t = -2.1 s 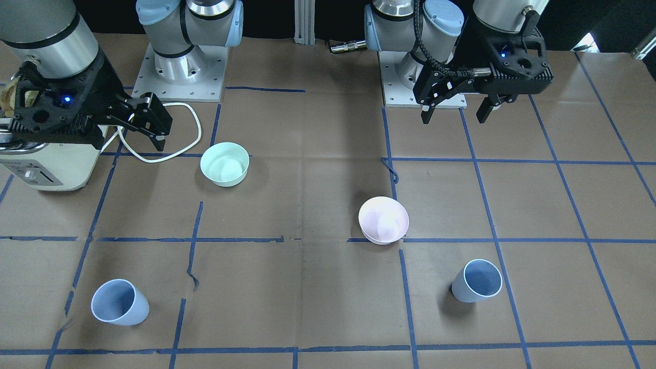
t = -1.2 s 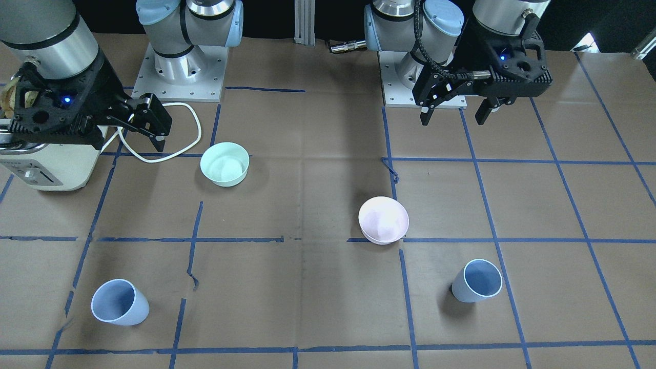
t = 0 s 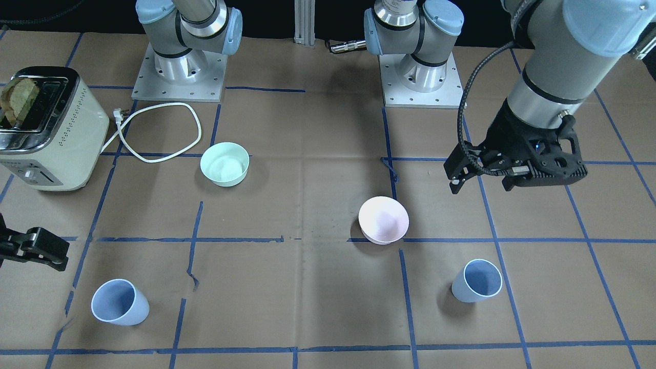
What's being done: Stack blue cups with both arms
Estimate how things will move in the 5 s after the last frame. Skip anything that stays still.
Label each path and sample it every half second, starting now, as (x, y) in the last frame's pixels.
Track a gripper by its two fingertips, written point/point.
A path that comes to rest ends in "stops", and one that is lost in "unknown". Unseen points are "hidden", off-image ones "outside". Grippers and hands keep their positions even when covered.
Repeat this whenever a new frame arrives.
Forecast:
blue cup: (120, 302) (120, 302) (120, 302) (120, 302) (120, 301) (110, 294) (96, 284) (67, 235) (64, 221) (65, 215) (87, 222)
blue cup: (477, 281) (477, 281) (477, 281) (477, 281) (477, 281) (423, 278) (352, 274) (315, 274) (307, 275) (300, 277) (298, 278)
robot's left gripper: (501, 185)/(453, 188) (490, 253)/(446, 256) (482, 266)/(441, 270) (479, 272)/(440, 276) (460, 277)/(455, 277) (429, 273)/(427, 273) (331, 262)/(329, 262) (296, 264)/(294, 264) (299, 266)/(287, 264) (310, 263)/(271, 256) (342, 216)/(292, 206)
robot's right gripper: (62, 262)/(2, 262) (93, 283)/(42, 284) (107, 285)/(60, 286) (114, 289)/(70, 289) (115, 289)/(79, 289) (100, 292)/(97, 292) (80, 290)/(78, 290) (41, 235)/(38, 235) (36, 209)/(33, 209) stops

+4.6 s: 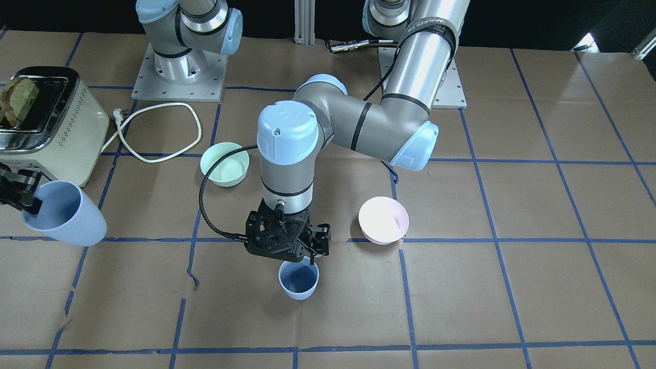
blue cup: (66, 213) (93, 225) (168, 248) (229, 259) (282, 267) (297, 269) stops
robot's left gripper: (311, 258)/(268, 250) (361, 199)/(310, 190) (437, 140)/(385, 135) (463, 126)/(410, 124) (474, 123)/(422, 123) (484, 120)/(433, 121) stops
robot's right gripper: (36, 208)/(34, 208) (49, 212)/(46, 212) (140, 240)/(138, 239) (250, 245)/(248, 244) (275, 254)/(273, 253) (276, 253)/(274, 252) (279, 258)/(277, 258) (286, 256)/(279, 254) (293, 256)/(258, 246) (233, 207)/(180, 197) (178, 155)/(126, 145)

